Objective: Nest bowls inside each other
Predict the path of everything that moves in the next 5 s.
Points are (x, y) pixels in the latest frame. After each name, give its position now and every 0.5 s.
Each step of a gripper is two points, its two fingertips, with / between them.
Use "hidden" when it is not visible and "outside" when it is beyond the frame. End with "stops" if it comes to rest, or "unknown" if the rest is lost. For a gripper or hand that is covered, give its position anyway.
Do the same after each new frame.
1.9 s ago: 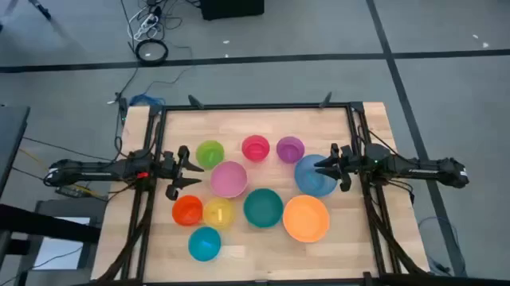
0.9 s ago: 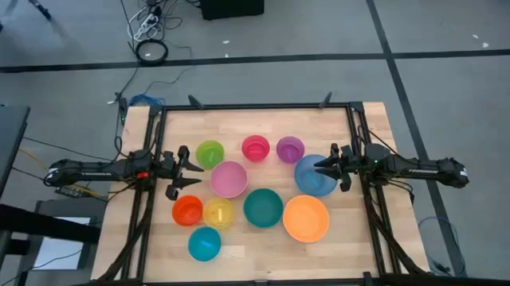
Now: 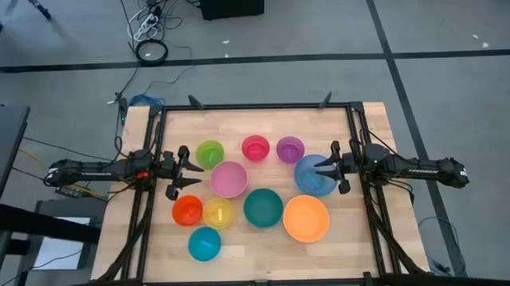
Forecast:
robot's left gripper: (204, 172)/(202, 182) (203, 171)/(200, 179) (202, 169)/(199, 178) (195, 159)/(193, 169) (196, 145)/(196, 154) (207, 142)/(210, 150) (213, 143)/(216, 151) (214, 146)/(218, 154) (215, 146)/(218, 154) (208, 146)/(213, 153) (207, 147)/(212, 154)
robot's right gripper: (315, 172)/(314, 166) (320, 162)/(319, 157) (333, 162)/(330, 157) (320, 158)/(319, 153) (316, 151)/(315, 147) (296, 141)/(295, 137) (281, 140)/(279, 135) (270, 145)/(271, 139) (274, 145)/(275, 138) (289, 170)/(289, 162) (303, 187)/(303, 179)

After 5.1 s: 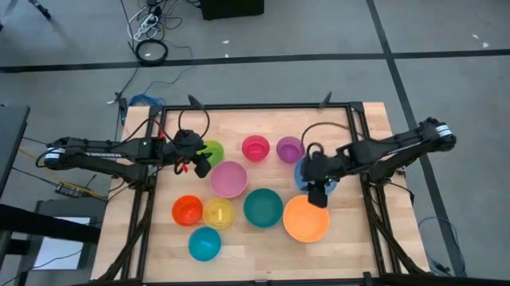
large light orange bowl: (306, 218) (306, 218) (306, 218) (304, 221) (305, 203) (309, 172) stops
robot's right gripper: (301, 191)/(302, 183) (298, 202)/(298, 191) (294, 204)/(292, 194) (294, 204)/(294, 203) (301, 183)/(301, 183) (309, 149)/(309, 149) (312, 157)/(313, 155) (306, 149)/(310, 142) (279, 145)/(282, 137) (270, 170)/(272, 163) (267, 194)/(270, 184)

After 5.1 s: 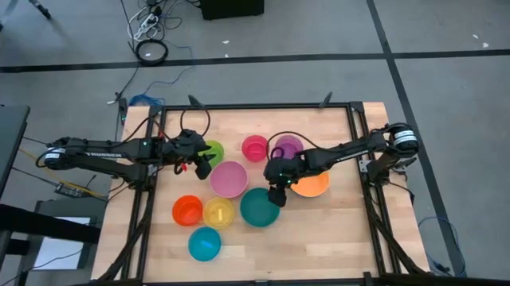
dark teal bowl: (260, 207) (263, 208) (274, 205) (289, 187) (307, 177) (304, 180) (301, 183) stops
light pink bowl: (229, 180) (229, 180) (229, 180) (229, 180) (229, 180) (229, 180) (229, 180) (227, 179) (222, 171) (245, 169) (275, 170)
small lime green bowl: (210, 155) (210, 155) (210, 155) (210, 155) (210, 155) (210, 155) (210, 155) (210, 155) (206, 150) (203, 147) (199, 143)
robot's left gripper: (211, 148)/(216, 155) (211, 148)/(216, 155) (211, 148)/(216, 155) (212, 148)/(216, 155) (212, 148)/(216, 155) (212, 149)/(216, 156) (210, 178)/(208, 187) (212, 182)/(208, 190) (216, 185)/(214, 189) (233, 181)/(233, 181) (273, 178)/(273, 178)
robot's right gripper: (267, 195)/(270, 185) (269, 196)/(272, 188) (270, 194)/(270, 194) (300, 165)/(300, 165) (310, 162)/(311, 162) (311, 158)/(315, 152) (315, 153)/(321, 147) (310, 160)/(316, 153) (309, 161)/(315, 154) (312, 155)/(318, 148) (323, 149)/(328, 142)

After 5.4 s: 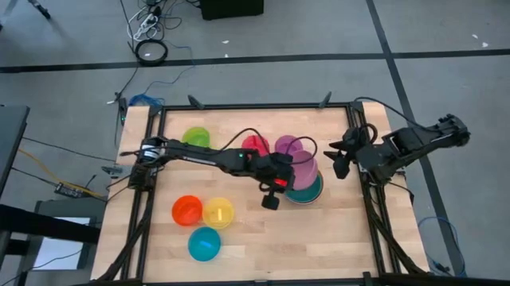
light pink bowl: (300, 170) (302, 179) (303, 182) stops
small raspberry red bowl: (256, 149) (256, 149) (256, 149) (256, 149) (256, 149) (256, 149) (256, 148) (255, 147) (256, 147) (259, 145) (288, 156)
robot's left gripper: (294, 189)/(294, 189) (296, 191)/(295, 198) (274, 166)/(274, 175) (228, 137)/(230, 146) (216, 136)/(218, 145) (202, 134)/(204, 144) (189, 126)/(193, 135) (188, 125)/(192, 134) (188, 125)/(192, 134) (188, 124)/(193, 133) (192, 133)/(195, 142)
robot's right gripper: (324, 153)/(329, 146) (323, 158)/(327, 151) (313, 164)/(318, 157) (284, 156)/(289, 149) (255, 143)/(259, 134) (247, 153)/(251, 143) (248, 161)/(252, 151) (248, 160)/(252, 151) (250, 162)/(253, 157) (255, 161)/(255, 161) (287, 176)/(287, 176)

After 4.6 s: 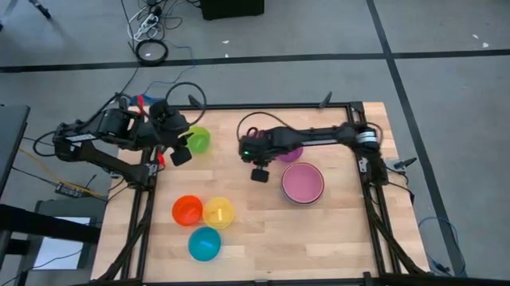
small lime green bowl: (196, 141) (196, 141) (196, 141) (196, 141) (196, 141) (197, 141) (198, 141) (199, 142) (205, 141) (233, 141) (276, 153)
small raspberry red bowl: (260, 145) (290, 159) (301, 178) (302, 182) stops
robot's left gripper: (189, 124)/(193, 133) (193, 137)/(196, 146) (199, 148)/(202, 156) (202, 147)/(205, 155) (197, 147)/(198, 155) (195, 144)/(197, 151) (196, 144)/(197, 151) (200, 145)/(201, 152) (206, 152)/(206, 152) (239, 155)/(239, 155) (278, 167)/(278, 167)
robot's right gripper: (257, 161)/(257, 161) (294, 183)/(294, 183) (296, 195)/(297, 192) (293, 189)/(297, 180) (303, 165)/(309, 156) (301, 167)/(307, 157) (300, 168)/(307, 158) (300, 168)/(307, 158) (301, 167)/(307, 158) (313, 152)/(320, 144) (319, 152)/(326, 144)

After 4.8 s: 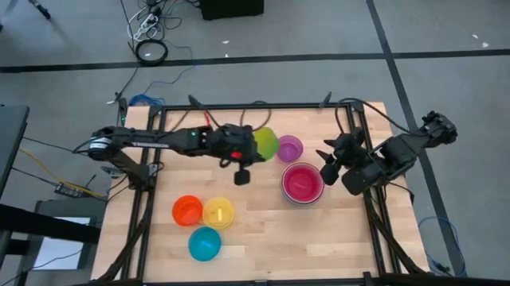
small lime green bowl: (264, 144) (289, 164) (298, 174) (303, 183) stops
robot's left gripper: (265, 159)/(265, 159) (291, 180)/(291, 181) (298, 187)/(298, 188) (300, 189)/(299, 195) (267, 175)/(267, 182) (229, 169)/(230, 177) (214, 180)/(216, 187) (214, 180)/(215, 186) (210, 172)/(212, 178) stops
robot's right gripper: (317, 151)/(324, 142) (322, 156)/(328, 147) (322, 157)/(328, 148) (322, 157)/(328, 148) (318, 160)/(324, 151) (264, 187)/(267, 176) (240, 190)/(243, 181) (223, 194)/(226, 183) (224, 204)/(227, 193) (227, 206)/(231, 195) (228, 206)/(230, 198)

